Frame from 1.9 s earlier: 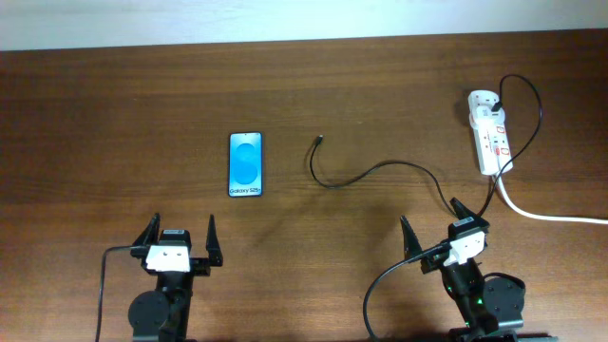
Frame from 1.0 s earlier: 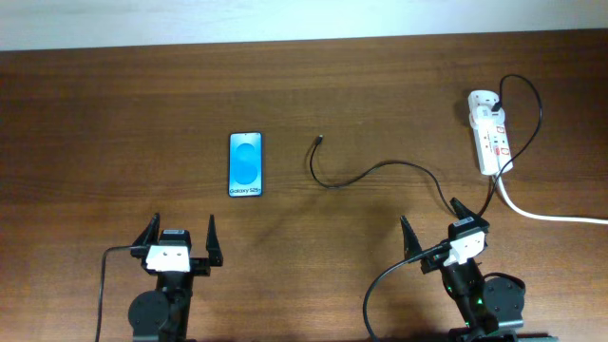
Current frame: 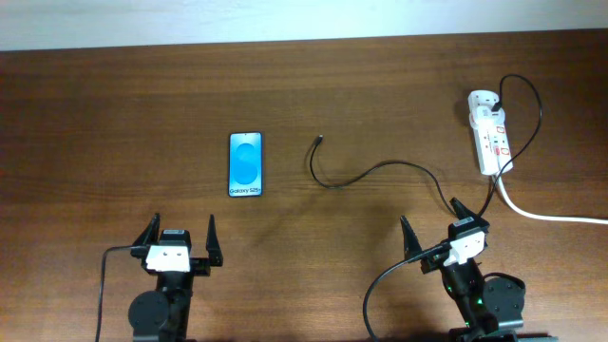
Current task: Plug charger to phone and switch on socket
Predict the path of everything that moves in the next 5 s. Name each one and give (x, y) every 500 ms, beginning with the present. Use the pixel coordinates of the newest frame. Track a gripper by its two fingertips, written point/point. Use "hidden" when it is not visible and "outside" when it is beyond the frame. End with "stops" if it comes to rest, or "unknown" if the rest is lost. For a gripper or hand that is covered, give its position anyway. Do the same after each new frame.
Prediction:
robot's left gripper: (158, 217)/(209, 217) (158, 217)/(209, 217) (154, 217)/(206, 216) (160, 207)/(213, 212) (148, 179)/(206, 185) (158, 135)/(213, 145) (174, 118)/(223, 122) (180, 125)/(227, 127) (196, 104)/(245, 102) (216, 136)/(259, 131) (225, 153)/(266, 150)
robot's right gripper: (403, 217)/(450, 200) (403, 217)/(450, 200) (403, 217)/(450, 200) (406, 213)/(455, 196) (421, 210)/(476, 190) (427, 191)/(484, 169) (411, 177)/(460, 157) (398, 173)/(443, 159) (393, 173)/(435, 160) stops

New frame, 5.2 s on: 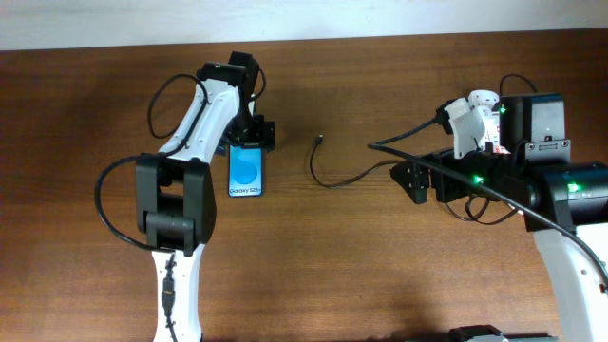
blue-screen Galaxy phone: (245, 164) (245, 164) (245, 164) (246, 164) (247, 165) (250, 141) (275, 143) (297, 144) (306, 142) (316, 134) (328, 121)
robot's left gripper: (226, 154)/(267, 151) (227, 159)/(267, 157) (230, 162)/(266, 161) (233, 162)/(263, 161) (233, 163)/(264, 161) (235, 135)/(267, 131) (265, 149)/(291, 128) (284, 154)/(305, 127) (292, 156)/(309, 126) (307, 149)/(321, 116) (321, 136)/(332, 98)
robot's right gripper: (393, 173)/(435, 160) (393, 173)/(435, 160) (393, 173)/(435, 160) (393, 173)/(435, 160) (393, 173)/(435, 160) (393, 173)/(435, 160) (391, 167)/(433, 161) (374, 148)/(409, 156) (355, 138)/(385, 147) (369, 131)/(398, 145) (376, 129)/(407, 144)

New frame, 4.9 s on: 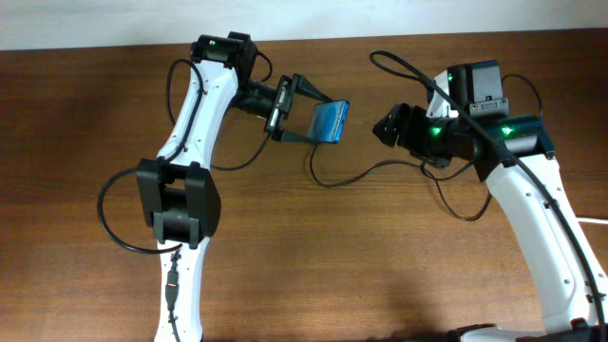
blue-screen Galaxy phone: (328, 122) (330, 120) (320, 134) (314, 137) (313, 138) (313, 138) (314, 138) (323, 137) (366, 128) (416, 121) (392, 102)
robot's left gripper: (320, 138)/(331, 101) (322, 134)/(333, 96) (310, 147)/(324, 113) (304, 151)/(318, 118) (304, 151)/(318, 118) (304, 151)/(318, 118) (304, 151)/(318, 118) (308, 154)/(323, 118) (302, 141)/(325, 103) (316, 124)/(335, 94) (331, 107)/(334, 78)
robot's right gripper: (376, 129)/(407, 144) (390, 123)/(420, 142) (372, 107)/(400, 121) (318, 131)/(344, 143) (309, 135)/(325, 143) (313, 137)/(320, 141) (316, 138)/(317, 139) (326, 139)/(326, 140) (373, 129)/(373, 129) (422, 123)/(423, 123) (434, 87)/(434, 87)

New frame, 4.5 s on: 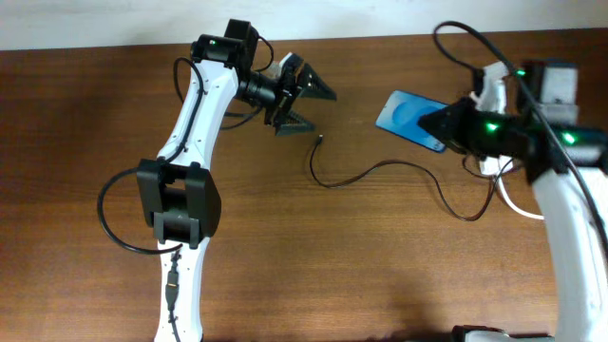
blue-screen Galaxy phone: (416, 121) (392, 102) (368, 83) (352, 71) (340, 69) (340, 63) (340, 63) (341, 58) (343, 55) (334, 56) (259, 89)
robot's left gripper: (316, 124)/(335, 94) (331, 107)/(334, 78) (332, 90)/(339, 57) (331, 71)/(337, 49) (341, 67)/(343, 56) (341, 57)/(342, 52) (340, 56)/(341, 52) (344, 46)/(345, 42) (346, 45)/(346, 43) (337, 40)/(338, 39) (264, 74)/(264, 73)
robot's right gripper: (422, 123)/(423, 123) (434, 87)/(434, 87) (369, 73)/(369, 73) (355, 72)/(355, 73) (341, 73)/(341, 73) (341, 67)/(341, 67) (340, 66)/(340, 68) (343, 59)/(343, 60) (341, 56)/(340, 63) (355, 46)/(365, 79) (369, 89)/(389, 108)

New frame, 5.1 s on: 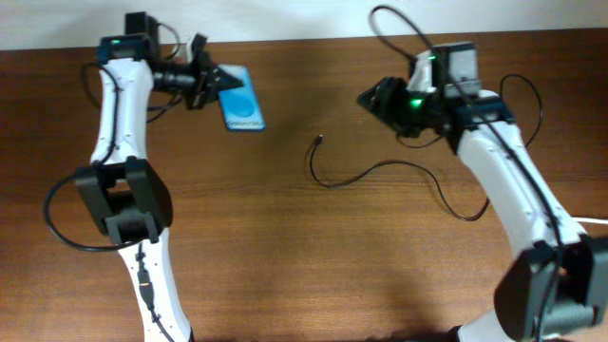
blue-screen Galaxy phone: (240, 98) (234, 106) (228, 115) (228, 115) (229, 116) (229, 116) (232, 116) (248, 114) (264, 106) (273, 97) (274, 88)
black charger cable: (430, 173) (430, 173) (430, 173) (430, 173) (430, 173) (431, 173) (438, 171) (445, 169) (445, 171) (437, 173) (420, 174)
robot's left gripper: (247, 83)/(247, 82) (226, 100)/(227, 99) (231, 102)/(231, 101) (231, 102)/(232, 102) (231, 103)/(232, 102) (231, 103)/(232, 102) (232, 103)/(233, 103) (256, 102)/(256, 101) (275, 85)/(275, 84) (283, 78)/(283, 77) (283, 70)/(283, 69)
robot's right gripper: (361, 99)/(377, 112) (326, 142)/(337, 150) (310, 148)/(322, 155) (312, 143)/(322, 149) (309, 143)/(318, 150) (310, 144)/(312, 146) (334, 143)/(335, 143) (362, 128)/(363, 128) (370, 150)/(370, 150) (343, 151)/(344, 151) (293, 156)/(294, 156)

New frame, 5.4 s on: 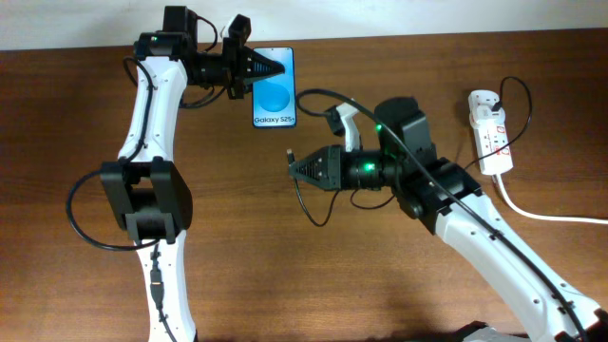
blue-screen Galaxy phone: (274, 87) (274, 86) (274, 86) (278, 88) (283, 89) stops
robot's left gripper: (283, 69)/(283, 68) (283, 69)/(283, 68) (283, 68)/(283, 68) (285, 68)/(285, 68) (294, 71)/(294, 71) stops
robot's right gripper: (291, 172)/(291, 172) (296, 188)/(296, 188) (286, 184)/(286, 185) (282, 176)/(282, 176) (283, 159)/(283, 159) (287, 150)/(287, 150) stops

